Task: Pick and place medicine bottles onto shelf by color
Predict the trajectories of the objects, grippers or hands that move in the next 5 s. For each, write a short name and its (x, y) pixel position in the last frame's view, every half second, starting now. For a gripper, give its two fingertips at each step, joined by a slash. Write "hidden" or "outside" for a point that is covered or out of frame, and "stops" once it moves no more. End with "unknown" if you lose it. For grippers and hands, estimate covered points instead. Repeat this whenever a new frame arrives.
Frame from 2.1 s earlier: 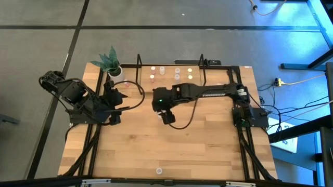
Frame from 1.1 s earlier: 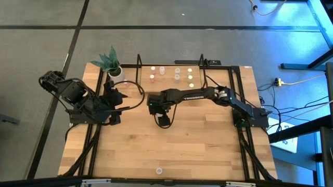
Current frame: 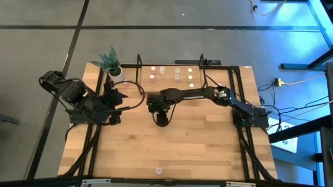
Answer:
robot's left gripper: (128, 98)/(129, 107) (128, 98)/(129, 107) (128, 97)/(130, 106) (128, 87)/(132, 96) (127, 82)/(132, 90) stops
robot's right gripper: (159, 117)/(159, 113) (157, 101)/(158, 96) (159, 83)/(161, 79) (160, 81)/(163, 78) (160, 81)/(162, 77) (160, 81)/(162, 77) (160, 79)/(163, 76) (161, 79)/(163, 76) (160, 81)/(163, 77) stops

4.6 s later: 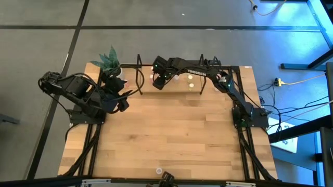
robot's left gripper: (127, 82)/(132, 90) (127, 82)/(132, 90) (127, 82)/(132, 90) (127, 82)/(132, 90) (127, 82)/(132, 90) (127, 82)/(132, 90) (127, 83)/(132, 91) (127, 83)/(132, 91) (125, 84)/(129, 92) (122, 88)/(129, 91) (117, 88)/(125, 89)
robot's right gripper: (159, 81)/(161, 77) (158, 81)/(161, 77) (158, 82)/(162, 77) (157, 81)/(162, 75) (157, 79)/(162, 73) (158, 74)/(163, 68) (171, 77)/(174, 68) (181, 102)/(179, 92) (183, 110)/(180, 99) stops

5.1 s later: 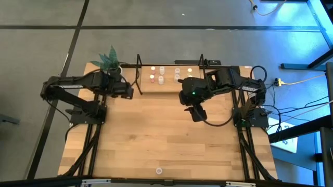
robot's left gripper: (117, 91)/(125, 92) (120, 93)/(128, 93) (118, 85)/(125, 85) (118, 82)/(124, 85) (122, 77)/(126, 83) (123, 80)/(124, 87) (123, 79)/(124, 85) (126, 79)/(126, 85) (126, 81)/(126, 87) (127, 79)/(127, 85) (124, 81)/(125, 87)
robot's right gripper: (185, 111)/(182, 100) (186, 114)/(184, 103) (187, 117)/(184, 106) (185, 117)/(182, 106) (182, 115)/(180, 104) (176, 109)/(175, 97) stops

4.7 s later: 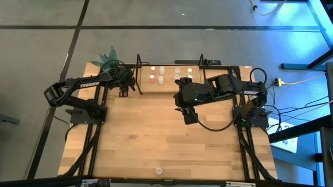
robot's left gripper: (127, 79)/(127, 86) (124, 81)/(125, 87) (125, 80)/(126, 87) (125, 80)/(126, 87) (125, 80)/(126, 86) (125, 82)/(126, 85) (123, 85)/(124, 88) (123, 83)/(124, 86) (117, 78)/(119, 81) (118, 72)/(120, 76) (139, 85)/(140, 89)
robot's right gripper: (175, 109)/(174, 98) (175, 109)/(174, 98) (175, 109)/(174, 98) (175, 109)/(174, 98) (175, 107)/(174, 95) (175, 107)/(174, 95) (176, 107)/(175, 95) (176, 107)/(175, 96) (176, 107)/(175, 96) (179, 99)/(180, 88) (180, 95)/(181, 84)

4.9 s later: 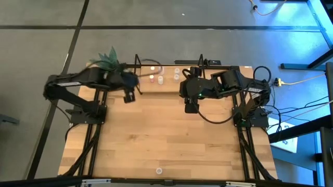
robot's left gripper: (135, 80)/(136, 84) (145, 101)/(145, 105) (146, 108)/(146, 112) (146, 111)/(147, 115) (146, 112)/(147, 116) (149, 111)/(149, 115) (155, 114)/(156, 118) (157, 117)/(157, 120) stops
robot's right gripper: (180, 95)/(181, 84) (185, 99)/(185, 88) (193, 102)/(191, 90) (190, 112)/(189, 101) (186, 112)/(185, 101) stops

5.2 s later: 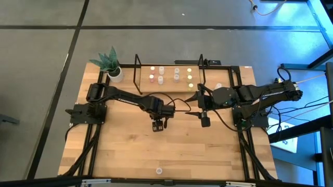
robot's left gripper: (158, 115)/(159, 123) (153, 107)/(154, 116) (144, 101)/(147, 110) (139, 103)/(143, 112) (138, 103)/(143, 112) (136, 102)/(140, 111) stops
robot's right gripper: (185, 113)/(184, 102) (185, 113)/(184, 102) (185, 113)/(184, 102) (185, 113)/(184, 102) (182, 114)/(181, 103) (167, 117)/(166, 108) (162, 121)/(160, 112) (159, 123)/(157, 115) (158, 123)/(156, 115) (159, 124)/(156, 116) (158, 121)/(157, 118)

